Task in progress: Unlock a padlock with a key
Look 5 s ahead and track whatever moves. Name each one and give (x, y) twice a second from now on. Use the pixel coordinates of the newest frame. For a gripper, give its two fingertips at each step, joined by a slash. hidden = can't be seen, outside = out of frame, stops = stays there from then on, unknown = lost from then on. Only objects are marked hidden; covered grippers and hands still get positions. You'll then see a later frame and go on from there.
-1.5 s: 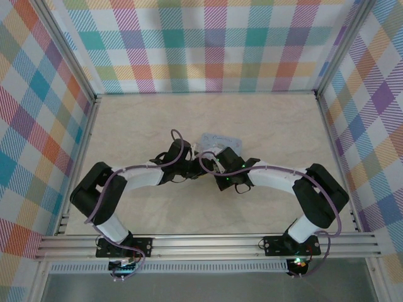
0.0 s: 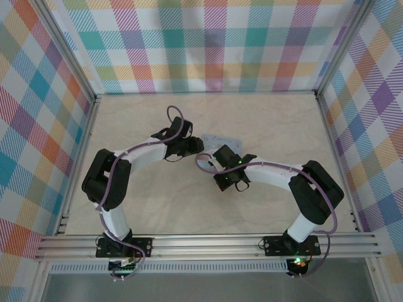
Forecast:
robot's left gripper: (193, 147)/(200, 145) (196, 147)/(202, 145) (197, 146)/(202, 145) (198, 146)/(203, 145) (199, 147)/(204, 146) (199, 148)/(204, 146) (193, 150)/(199, 147) (178, 149)/(186, 146) (165, 160)/(180, 154) (154, 163)/(175, 157) (150, 164)/(171, 158)
robot's right gripper: (222, 179)/(222, 178) (223, 178)/(224, 178) (221, 176)/(221, 176) (220, 177)/(220, 176) (215, 173)/(216, 173) (214, 173)/(214, 173) (208, 175)/(208, 175) (216, 170)/(216, 170) (243, 158)/(244, 158) (274, 165)/(274, 165) (272, 171)/(272, 171)

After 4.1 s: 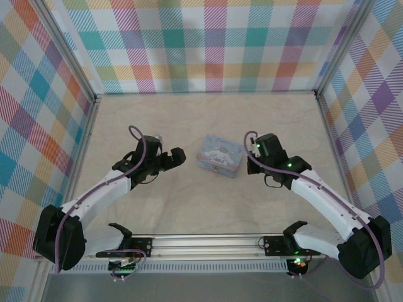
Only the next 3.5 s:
robot's left gripper: (161, 161)/(180, 154) (152, 163)/(173, 157) (150, 165)/(171, 158) (150, 166)/(171, 159) (137, 156)/(160, 152) (112, 154)/(135, 149) (120, 151)/(142, 147) (121, 149)/(143, 145)
robot's right gripper: (253, 158)/(254, 158) (274, 167)/(274, 167) (271, 171)/(272, 171) (266, 162)/(274, 164) (267, 152)/(290, 157) (281, 152)/(304, 156) (279, 144)/(301, 148) (271, 145)/(293, 147)

